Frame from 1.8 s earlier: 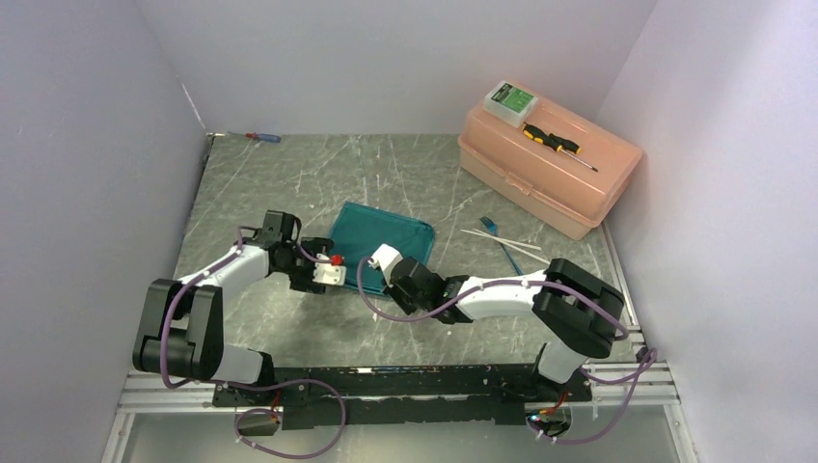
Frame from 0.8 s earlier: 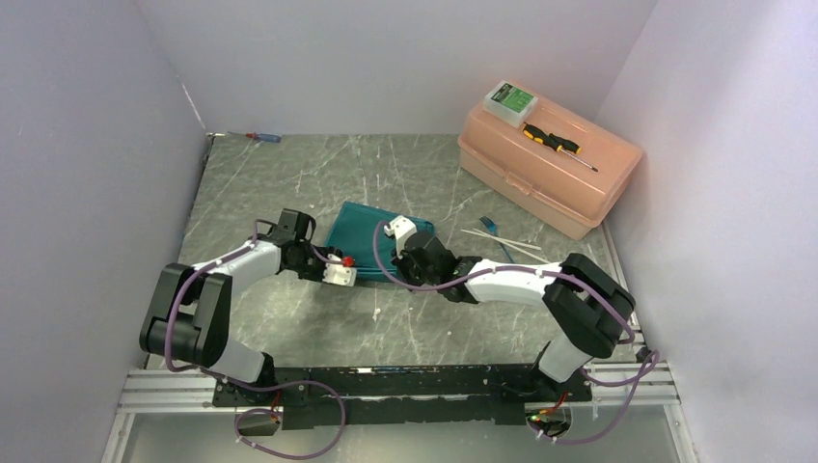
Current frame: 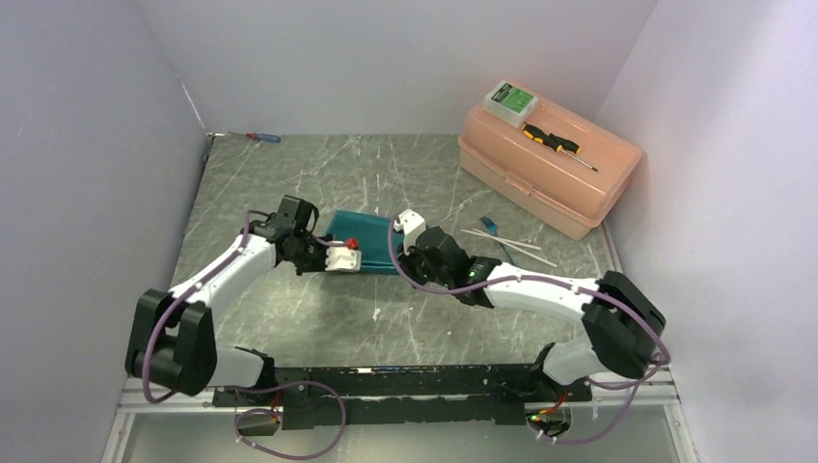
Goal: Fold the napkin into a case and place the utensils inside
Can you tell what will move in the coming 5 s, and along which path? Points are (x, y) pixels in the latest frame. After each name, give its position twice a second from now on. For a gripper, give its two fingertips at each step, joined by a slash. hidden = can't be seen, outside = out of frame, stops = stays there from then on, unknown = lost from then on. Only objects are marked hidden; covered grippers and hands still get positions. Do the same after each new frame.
teal cloth napkin: (372, 244) (362, 314) (364, 307) (365, 267) (368, 292) (373, 310) (373, 277) stops
left gripper: (326, 267)/(327, 262) (307, 313)/(311, 309) (309, 286)/(316, 284) (315, 241)/(320, 238) (314, 261)/(320, 259) (323, 270)/(329, 269) (337, 232)/(342, 230) (342, 214)/(353, 179) (329, 212)/(339, 172) (327, 225)/(338, 186) (337, 233)/(351, 196)
right gripper: (401, 270)/(405, 265) (404, 332)/(408, 327) (410, 280)/(414, 275) (403, 252)/(407, 247) (410, 261)/(414, 257) (417, 269)/(421, 265) (422, 242)/(422, 235) (419, 230)/(422, 196) (412, 239)/(417, 202) (417, 242)/(420, 227) (423, 240)/(425, 233)

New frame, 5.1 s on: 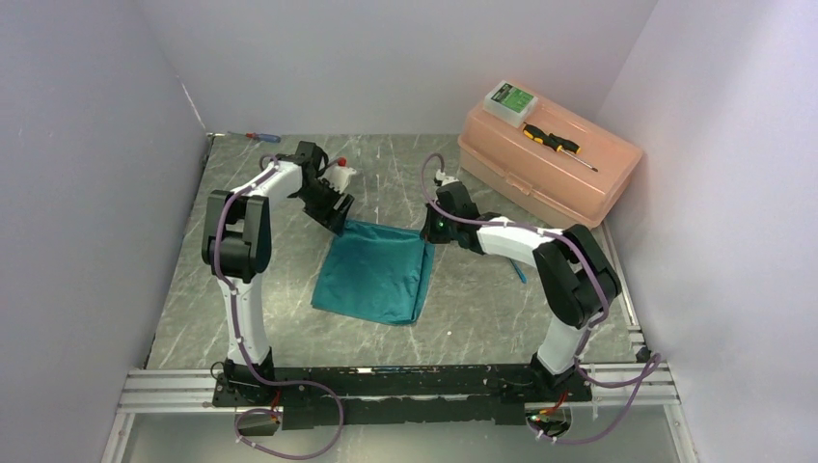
left gripper: (339, 234)/(353, 197) (339, 235)/(353, 196) (341, 228)/(354, 190) (348, 222)/(362, 185) (353, 219)/(366, 183) (353, 217)/(366, 179) (349, 221)/(360, 181) (342, 230)/(350, 188) (350, 232)/(358, 191) (386, 247)/(401, 212) (382, 249)/(403, 218)
right gripper: (424, 239)/(426, 233) (430, 244)/(431, 238) (428, 244)/(429, 237) (416, 241)/(417, 234) (418, 248)/(420, 241) (421, 248)/(424, 231) (416, 272)/(419, 244) (405, 315)/(406, 275) (396, 343)/(396, 297) (396, 336)/(396, 312) (396, 324)/(398, 315)

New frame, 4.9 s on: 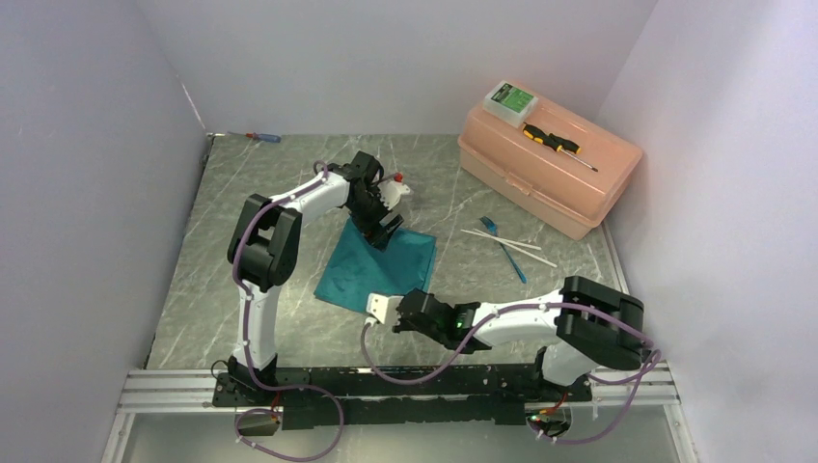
teal cloth napkin: (377, 269) (380, 261) (381, 257) (382, 254) (382, 252) stops
left gripper: (382, 249)/(403, 217) (380, 248)/(403, 218) (380, 247)/(403, 219) (378, 245)/(402, 217) (369, 232)/(391, 200) (348, 280)/(376, 255) (345, 297)/(379, 278) (348, 295)/(383, 278) (348, 285)/(372, 276) (352, 275)/(367, 270) (356, 264)/(364, 262)
right gripper: (395, 327)/(396, 318) (408, 293)/(411, 287) (417, 269)/(420, 263) (421, 261)/(422, 254) stops

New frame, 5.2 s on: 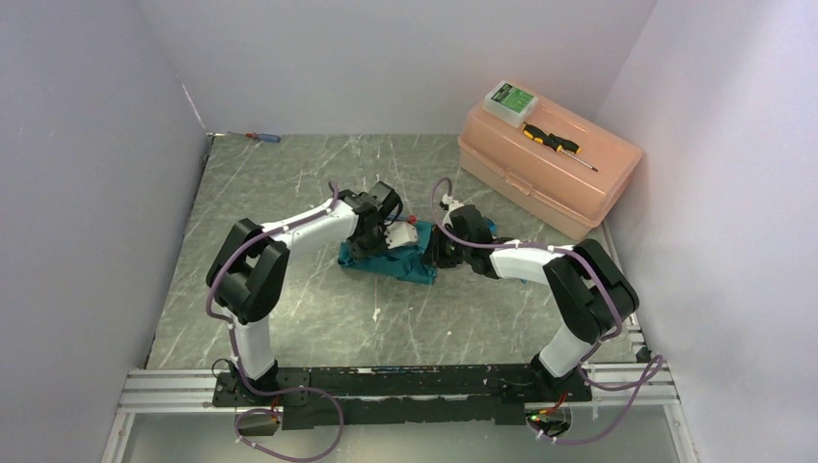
left gripper: (359, 257)/(367, 256) (359, 256)/(367, 255) (359, 255)/(367, 253) (359, 250)/(367, 248) (364, 243)/(372, 242) (368, 242)/(377, 240) (369, 237)/(387, 231) (340, 236)/(368, 214) (342, 250)/(366, 231) (341, 244)/(358, 231) (342, 239)/(353, 229)
right gripper: (426, 263)/(427, 252) (426, 248)/(432, 210) (418, 223)/(422, 192) (407, 219)/(412, 193) (410, 224)/(413, 199) (414, 218)/(420, 187) (425, 232)/(430, 223) (412, 249)/(415, 243) (410, 256)/(413, 250) (406, 242)/(409, 236) (396, 216)/(400, 209)

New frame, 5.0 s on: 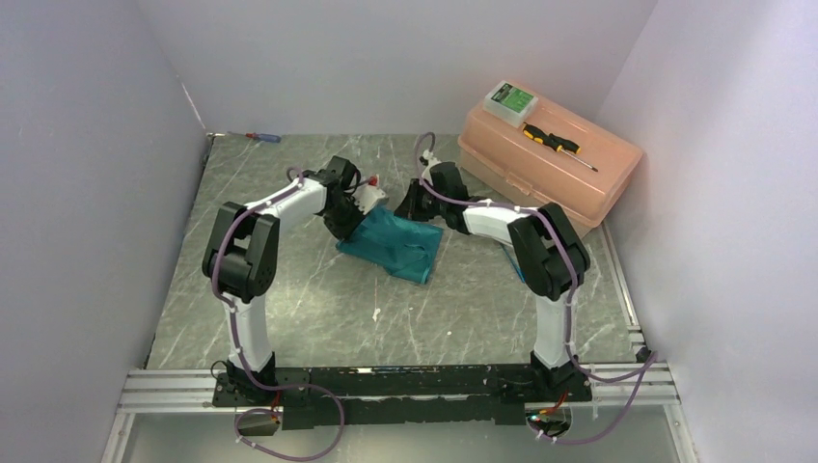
left gripper: (341, 239)/(353, 229) (347, 234)/(358, 223) (350, 237)/(369, 214) (362, 237)/(386, 206) (387, 236)/(410, 205) (387, 241)/(412, 211) (388, 243)/(413, 214) (379, 244)/(404, 213) (381, 268)/(407, 238) (376, 277)/(401, 247) (357, 269)/(383, 239)
right gripper: (396, 215)/(400, 208) (400, 227)/(407, 212) (412, 232)/(425, 200) (424, 256)/(434, 221) (423, 271)/(432, 239) (425, 263)/(431, 249) (429, 266)/(433, 258) (429, 268)/(433, 259) (426, 270)/(434, 243) (423, 228)/(435, 191) (415, 229)/(421, 193)

